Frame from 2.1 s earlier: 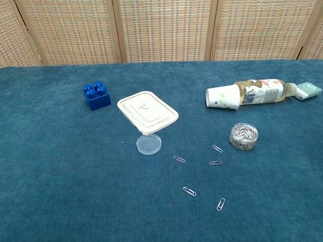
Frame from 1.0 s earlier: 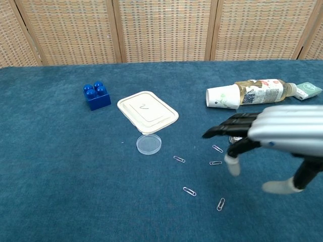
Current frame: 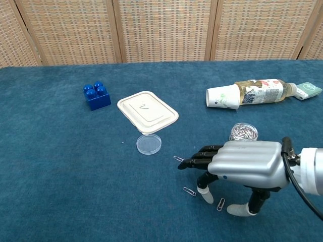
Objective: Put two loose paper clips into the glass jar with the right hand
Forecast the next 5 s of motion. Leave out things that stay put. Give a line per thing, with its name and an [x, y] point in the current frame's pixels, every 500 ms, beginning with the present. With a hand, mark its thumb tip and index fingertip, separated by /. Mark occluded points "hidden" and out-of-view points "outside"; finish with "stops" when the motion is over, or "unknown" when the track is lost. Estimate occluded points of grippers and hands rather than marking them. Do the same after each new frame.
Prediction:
silver paper clip: [221, 204] [221, 204] [220, 204] [217, 201] [219, 196] [223, 181] [220, 147] [236, 119] [238, 127] [245, 127] [245, 133]
silver robot hand: [228, 209]/[211, 203] [224, 209]/[210, 203] [221, 207]/[210, 203] [219, 203]/[212, 204] [219, 196]/[216, 200] [222, 180]/[220, 184] [222, 146]/[219, 150] [237, 117]/[234, 120] [239, 125]/[237, 127] [247, 126]/[243, 126] [249, 131]/[237, 120]

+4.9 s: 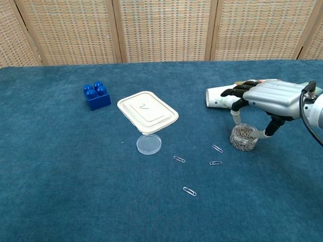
silver paper clip: [190, 192] [190, 192] [190, 192] [190, 192] [190, 192] [193, 189] [197, 183] stops
silver robot hand: [250, 134]/[239, 124] [243, 120]/[230, 108] [221, 168]/[209, 157] [194, 192]/[188, 190] [195, 188]/[195, 196] [201, 184]/[201, 190] [203, 174]/[201, 177] [197, 177]/[192, 173] [198, 181]/[187, 169] [197, 184]/[188, 172] [198, 186]/[190, 177]

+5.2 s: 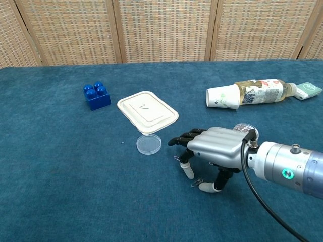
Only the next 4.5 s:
silver paper clip: [197, 183] [197, 184] [197, 184] [197, 164] [222, 125] [236, 126] [241, 130] [242, 133] stops
silver robot hand: [199, 187]/[192, 178] [198, 187]/[195, 181] [198, 186]/[195, 181] [197, 168]/[196, 165] [221, 128]/[220, 125] [235, 129]/[235, 126] [241, 130]/[239, 127] [242, 126]/[239, 124] [256, 104]/[248, 97] outside

